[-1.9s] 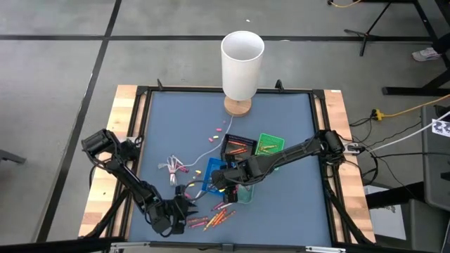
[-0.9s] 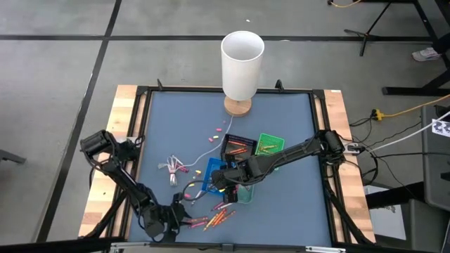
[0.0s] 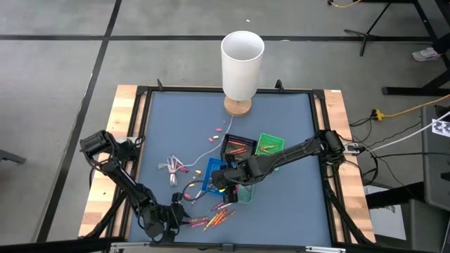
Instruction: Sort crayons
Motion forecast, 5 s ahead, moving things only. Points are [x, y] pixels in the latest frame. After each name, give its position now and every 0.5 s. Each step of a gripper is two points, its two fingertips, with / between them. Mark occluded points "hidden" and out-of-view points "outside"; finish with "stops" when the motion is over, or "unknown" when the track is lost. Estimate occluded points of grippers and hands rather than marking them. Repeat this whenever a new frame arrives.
red-orange crayon: [198, 219] [198, 219] [200, 216] [202, 213] [213, 197] [226, 177] [231, 166] [236, 155] stops
robot's left gripper: [191, 219]/[190, 224] [191, 218]/[191, 222] [192, 218]/[192, 219] [194, 216]/[194, 216] [207, 198]/[207, 198] [229, 170]/[229, 170] [234, 147]/[235, 148] [235, 146]/[236, 151] [227, 201]/[224, 207] [201, 222]/[199, 229] [198, 224]/[197, 231]
robot's right gripper: [219, 182]/[218, 176] [218, 182]/[218, 176] [219, 182]/[219, 176] [228, 182]/[227, 175] [249, 182]/[248, 175] [263, 181]/[263, 175] [265, 185]/[266, 179] [259, 192]/[260, 186] [259, 194]/[259, 188] [258, 196]/[258, 189] [258, 198]/[258, 192]

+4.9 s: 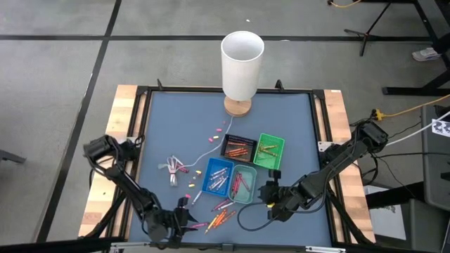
pink crayon: [198, 225] [198, 225] [198, 225] [200, 224] [210, 211] [228, 190] [237, 181] [240, 181] stops
robot's left gripper: [198, 224]/[197, 230] [198, 224]/[196, 230] [197, 224]/[197, 225] [197, 225]/[197, 225] [208, 214]/[208, 215] [229, 189]/[229, 189] [237, 177]/[237, 178] [237, 174]/[237, 178] [237, 174]/[237, 179] [235, 186]/[234, 190] [232, 193]/[231, 198]
robot's right gripper: [258, 196]/[258, 190] [253, 210]/[252, 203] [251, 213]/[250, 206] [251, 213]/[250, 206] [251, 213]/[250, 206] [251, 213]/[250, 206] [251, 213]/[250, 206] [251, 213]/[250, 206] [248, 221]/[247, 215] [241, 228]/[239, 221] [235, 227]/[233, 221]

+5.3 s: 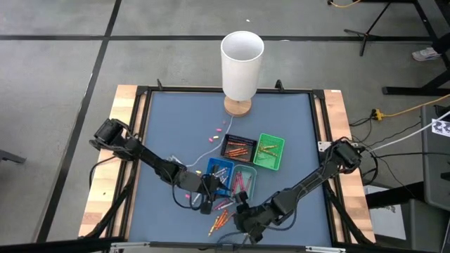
robot's left gripper: [232, 192]/[231, 197] [217, 181]/[216, 186] [213, 184]/[211, 189] [212, 185]/[211, 190] stops

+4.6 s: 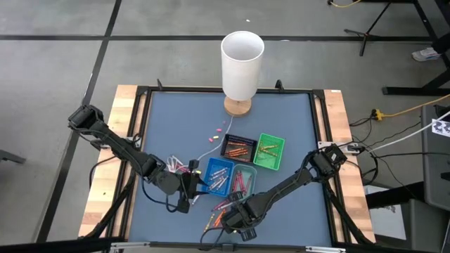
robot's right gripper: [237, 221]/[236, 215] [237, 221]/[235, 215] [237, 219]/[236, 217] [236, 218]/[236, 218] [236, 219]/[236, 218] [240, 215]/[240, 214] [239, 189]/[238, 188] [236, 157]/[236, 156] [237, 147]/[237, 147] stops

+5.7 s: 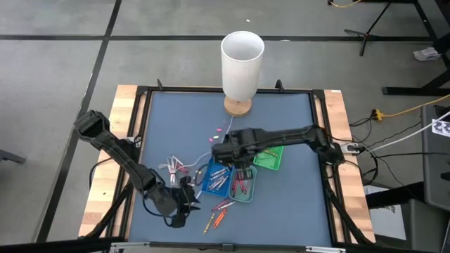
robot's left gripper: [201, 204]/[200, 209] [199, 204]/[200, 209] [202, 196]/[203, 200] [200, 194]/[201, 198] [201, 192]/[203, 196] [195, 194]/[197, 197] [198, 193]/[200, 196] [198, 194]/[200, 198] [195, 194]/[197, 197] stops
robot's right gripper: [239, 161]/[238, 155] [246, 175]/[244, 169] [262, 176]/[260, 169] [261, 183]/[260, 177] [260, 185]/[259, 178] stops

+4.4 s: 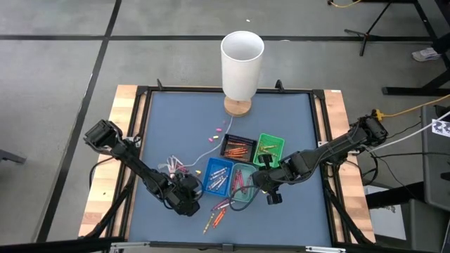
robot's left gripper: [196, 194]/[196, 195] [196, 194]/[196, 194] [192, 202]/[193, 202] [199, 215]/[199, 215] [219, 197]/[219, 197] [223, 179]/[224, 182] [224, 169]/[224, 174] [202, 145]/[202, 150] [188, 151]/[188, 155] [184, 159]/[183, 163] [179, 159]/[178, 164]

